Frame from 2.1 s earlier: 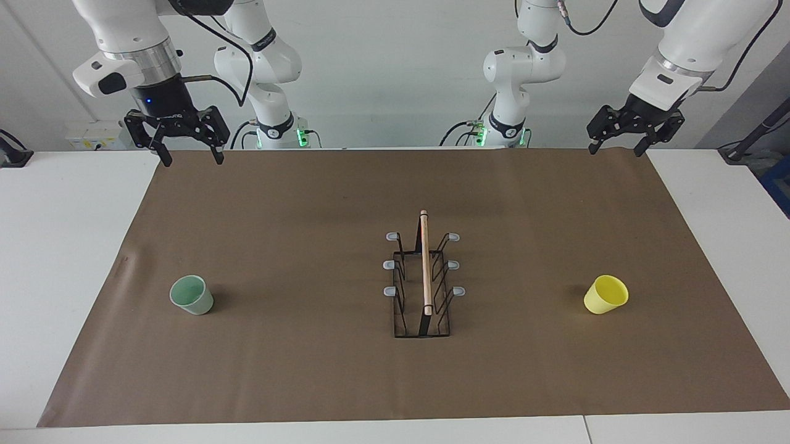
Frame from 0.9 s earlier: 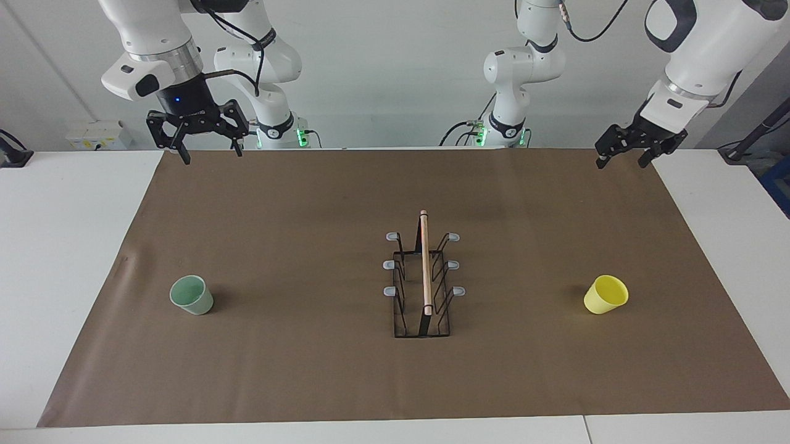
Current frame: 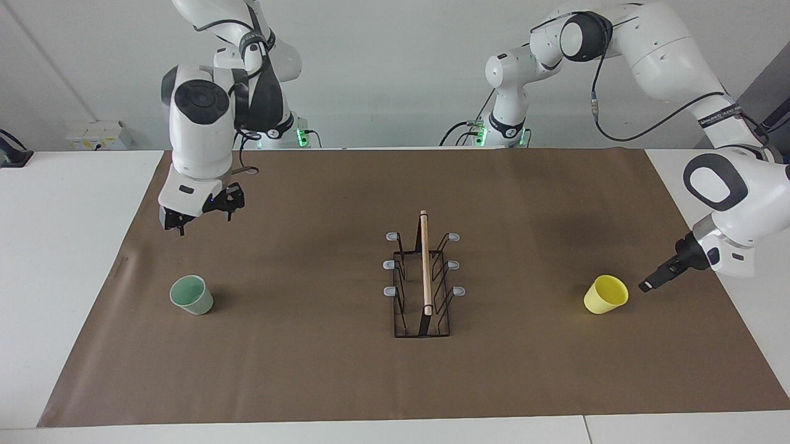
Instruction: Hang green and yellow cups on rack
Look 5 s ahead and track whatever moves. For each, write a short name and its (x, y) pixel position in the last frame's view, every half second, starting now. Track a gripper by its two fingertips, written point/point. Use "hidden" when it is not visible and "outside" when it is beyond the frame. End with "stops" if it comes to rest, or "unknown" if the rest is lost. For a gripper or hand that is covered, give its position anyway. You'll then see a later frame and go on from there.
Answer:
green cup: (191, 295) (191, 295) (191, 295) (191, 295) (191, 295) (184, 295) (174, 295) (170, 293) (178, 282) (207, 261) (254, 232)
yellow cup: (605, 295) (605, 295) (605, 295) (605, 295) (605, 295) (605, 295) (605, 295) (602, 293) (605, 291) (619, 292) (627, 294)
robot's left gripper: (645, 288)/(664, 274) (640, 310)/(634, 285) (639, 315)/(617, 286) (639, 310)/(612, 283) (636, 311)/(608, 284) (630, 309)/(603, 282) (619, 311)/(594, 283) (612, 311)/(589, 285) (606, 309)/(590, 290) (627, 308)/(612, 293) (634, 308)/(630, 299)
robot's right gripper: (182, 231)/(225, 218) (194, 269)/(223, 247) (222, 301)/(234, 273) (226, 314)/(229, 285) (214, 315)/(212, 286) (194, 318)/(191, 288) (174, 318)/(172, 297) (175, 318)/(171, 299) (179, 309)/(179, 289) (213, 284)/(222, 265) (259, 256)/(273, 239)

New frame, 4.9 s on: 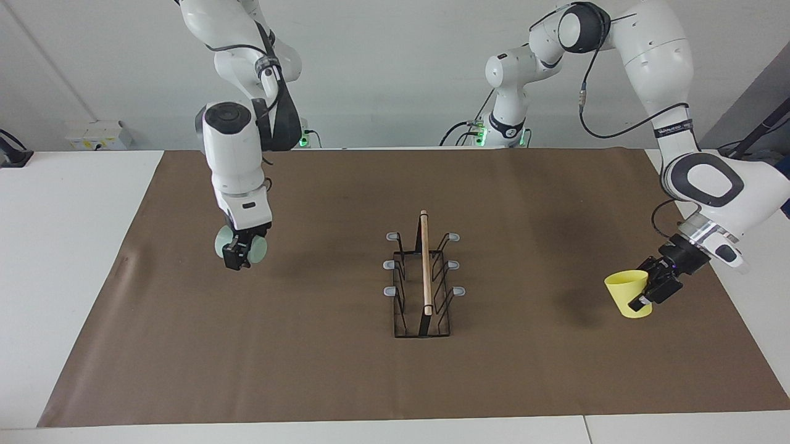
green cup: (241, 245) (289, 200) (298, 199) (321, 206) (365, 204) (372, 213) (376, 218) (382, 221) (388, 226) (392, 234) (397, 241)
yellow cup: (630, 294) (621, 294) (596, 276) (550, 259) (515, 251) (507, 245) (504, 240) (490, 236) (481, 234) (477, 233) (472, 232)
robot's left gripper: (634, 308)/(627, 297) (623, 307)/(621, 299) (600, 290)/(607, 278) (546, 276)/(560, 260) (508, 266)/(524, 248) (497, 259)/(513, 242) (499, 253)/(516, 238) (483, 249)/(501, 236) (469, 245)/(489, 233) (463, 239)/(484, 229) (462, 244)/(484, 234)
robot's right gripper: (246, 268)/(259, 250) (291, 224)/(308, 205) (306, 218)/(323, 195) (328, 223)/(344, 201) (370, 223)/(386, 202) (377, 230)/(393, 210) (379, 235)/(395, 216) (390, 238)/(406, 218) (392, 244)/(408, 226) (392, 247)/(407, 229) (402, 258)/(417, 240)

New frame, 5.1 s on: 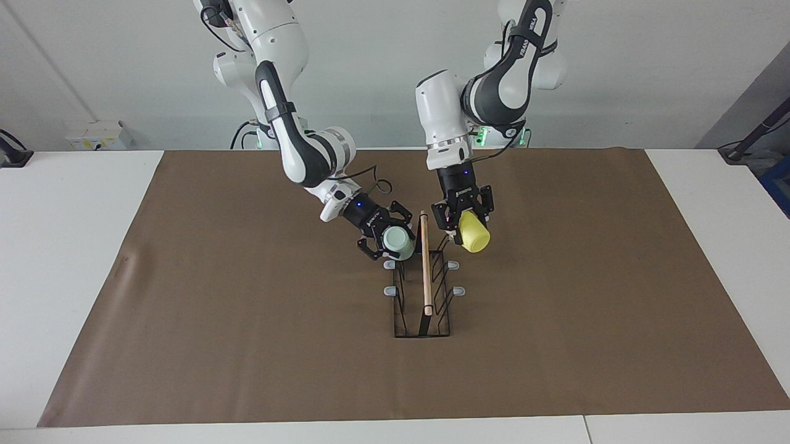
yellow cup: (472, 232) (472, 234) (477, 241) (466, 237) (459, 231) (449, 244) stops
robot's left gripper: (462, 245)/(484, 235) (463, 248)/(484, 237) (470, 255)/(492, 244) (458, 252)/(480, 241) (451, 246)/(473, 235) (449, 242)/(478, 226) (455, 232)/(484, 216) (496, 232)/(526, 214) (561, 231)/(594, 217) (592, 219)/(631, 215) (587, 161)/(630, 164)
robot's right gripper: (403, 258)/(417, 241) (398, 261)/(417, 238) (388, 266)/(412, 240) (385, 266)/(410, 241) (385, 266)/(410, 241) (381, 259)/(407, 235) (371, 251)/(398, 229) (347, 263)/(373, 244) (308, 282)/(332, 262) (270, 283)/(288, 258) (229, 244)/(249, 208)

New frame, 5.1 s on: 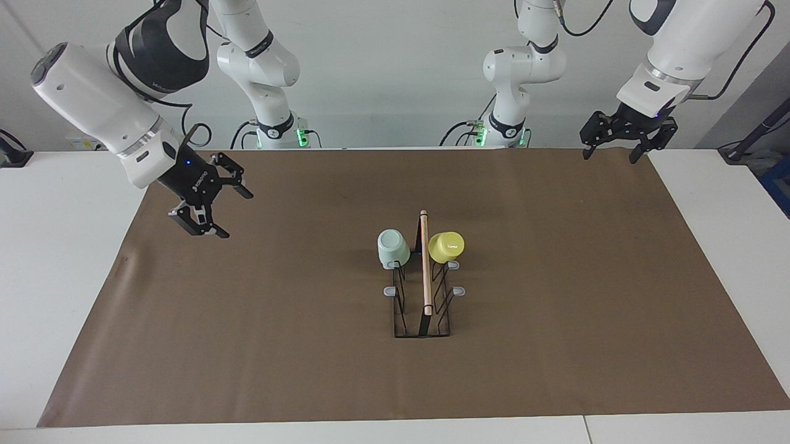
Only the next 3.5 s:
robot's right gripper: (228, 235)/(250, 199) (221, 181)/(256, 155) (218, 126)/(262, 116) (191, 141)/(236, 134) (181, 174)/(224, 170) (178, 173)/(222, 171) (182, 176)/(226, 173) (185, 176)/(229, 173)

